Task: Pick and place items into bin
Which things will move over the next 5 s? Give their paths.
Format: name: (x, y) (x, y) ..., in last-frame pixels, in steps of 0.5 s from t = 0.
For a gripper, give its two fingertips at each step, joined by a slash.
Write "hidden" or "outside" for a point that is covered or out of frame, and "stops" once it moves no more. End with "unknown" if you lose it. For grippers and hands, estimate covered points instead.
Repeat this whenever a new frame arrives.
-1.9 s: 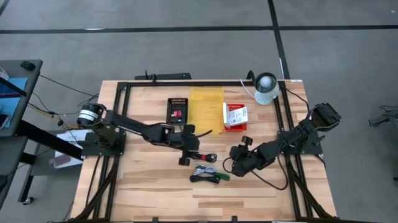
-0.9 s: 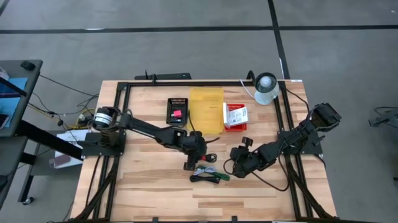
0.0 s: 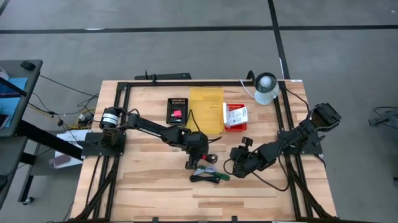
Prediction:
black cable with red tie: (205, 157) (204, 150) (203, 144) (204, 134) (207, 123) hidden hidden (196, 120) stops
robot's left gripper: (202, 154)/(202, 158) (202, 155)/(202, 156) (201, 153)/(201, 153) (201, 133)/(201, 133) (202, 116)/(202, 117) (203, 109)/(204, 115) (197, 110)/(199, 117) (189, 113)/(192, 121) (186, 112)/(188, 120) stops
robot's right gripper: (232, 157)/(233, 153) (232, 157)/(233, 153) (232, 157)/(233, 153) (232, 157)/(233, 153) (232, 157)/(233, 153) (232, 157)/(233, 153) (229, 161)/(230, 157) (228, 169)/(229, 165) (227, 181)/(228, 177) (228, 176)/(230, 170) (226, 180)/(228, 172)

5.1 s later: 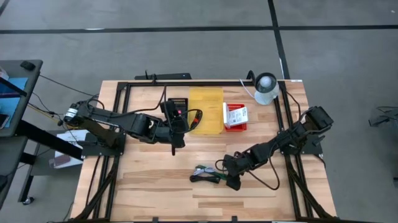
green cable bundle: (213, 173) (213, 173) (213, 172) (213, 174) (210, 172) (211, 146) (212, 121) (213, 120) stops
robot's left gripper: (185, 114)/(187, 122) (185, 114)/(187, 122) (185, 114)/(187, 122) (185, 116)/(187, 124) (185, 116)/(187, 124) (185, 116)/(187, 124) (185, 116)/(187, 124) (184, 116)/(187, 124) (184, 116)/(186, 125) (184, 120)/(186, 128) (181, 123)/(184, 130)
robot's right gripper: (226, 180)/(228, 172) (226, 178)/(227, 173) (226, 177)/(226, 176) (226, 179)/(226, 179) (226, 175)/(226, 175) (229, 159)/(229, 158) (228, 127)/(228, 127) (223, 112)/(223, 112) (221, 112)/(223, 110) (217, 115)/(219, 112) (222, 138)/(223, 135)

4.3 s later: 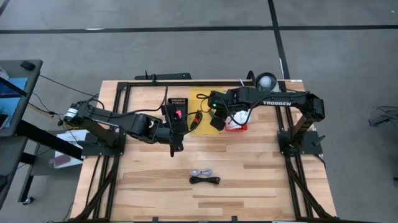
robot's left gripper: (184, 119)/(186, 127) (183, 120)/(185, 128) (183, 132)/(186, 139) (193, 148)/(193, 156) (191, 155)/(190, 163) (193, 166)/(191, 173) (194, 167)/(193, 175) (196, 167)/(194, 174) (196, 167)/(194, 174) (197, 171)/(195, 178) (196, 173)/(196, 174)
robot's right gripper: (218, 113)/(219, 110) (222, 127)/(223, 124) (223, 148)/(224, 144) (233, 153)/(234, 149) (239, 153)/(241, 150) (237, 155)/(239, 152) (237, 157)/(239, 154) (237, 160)/(239, 157) stops

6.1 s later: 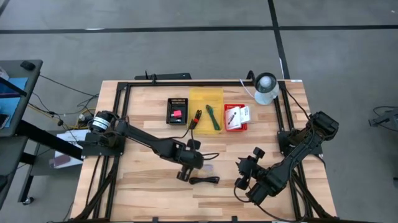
white cable bundle: (202, 167) (202, 136) (203, 109) (205, 110) (204, 122) stops
robot's left gripper: (197, 163)/(197, 164) (198, 134)/(198, 135) (197, 102)/(198, 103) (200, 101)/(200, 103) (199, 111)/(199, 114) (196, 146)/(196, 150) (197, 159)/(197, 166) (203, 167)/(203, 175) (202, 176)/(202, 184) (202, 177)/(202, 184) (202, 179)/(202, 181)
robot's right gripper: (236, 162)/(238, 159) (236, 162)/(238, 159) (236, 162)/(238, 159) (236, 162)/(238, 159) (236, 163)/(238, 159) (236, 163)/(238, 159) (237, 165)/(238, 162) (239, 171)/(240, 168) stops

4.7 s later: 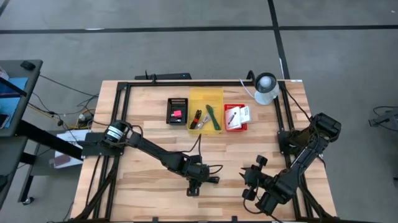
black cable bundle: (204, 180) (204, 179) (205, 165) (207, 143) (208, 123) (210, 114) (210, 111) (208, 113) stops
robot's left gripper: (202, 178)/(202, 183) (203, 178)/(203, 180) (203, 167)/(202, 168) (204, 142)/(204, 144) (202, 113)/(202, 114) (208, 106)/(208, 108) (207, 105)/(208, 109) (201, 106)/(201, 111) (187, 113)/(188, 118) (210, 130)/(211, 135) (194, 142)/(194, 150)
robot's right gripper: (240, 172)/(241, 169) (240, 172)/(241, 169) (240, 172)/(241, 169) (240, 172)/(241, 169) (240, 173)/(241, 169) (240, 173)/(241, 169) (240, 173)/(241, 169) (240, 173)/(241, 169) (238, 176)/(239, 172) (235, 180)/(234, 175) (264, 143)/(262, 139)

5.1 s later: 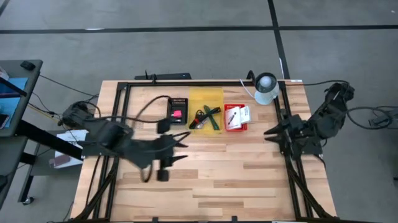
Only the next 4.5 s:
robot's left gripper: (188, 146)/(188, 153) (171, 155)/(172, 164) (171, 158)/(170, 166) (154, 143)/(152, 149) (150, 145)/(148, 150) (142, 139)/(140, 145) (150, 143)/(148, 148) stops
robot's right gripper: (265, 139)/(264, 135) (281, 163)/(277, 160) (278, 166)/(274, 163) (273, 165)/(270, 161) (269, 162)/(266, 158) (278, 159)/(274, 155) (271, 166)/(268, 163) (266, 168)/(263, 164) (253, 150)/(252, 147) (250, 143)/(250, 140)

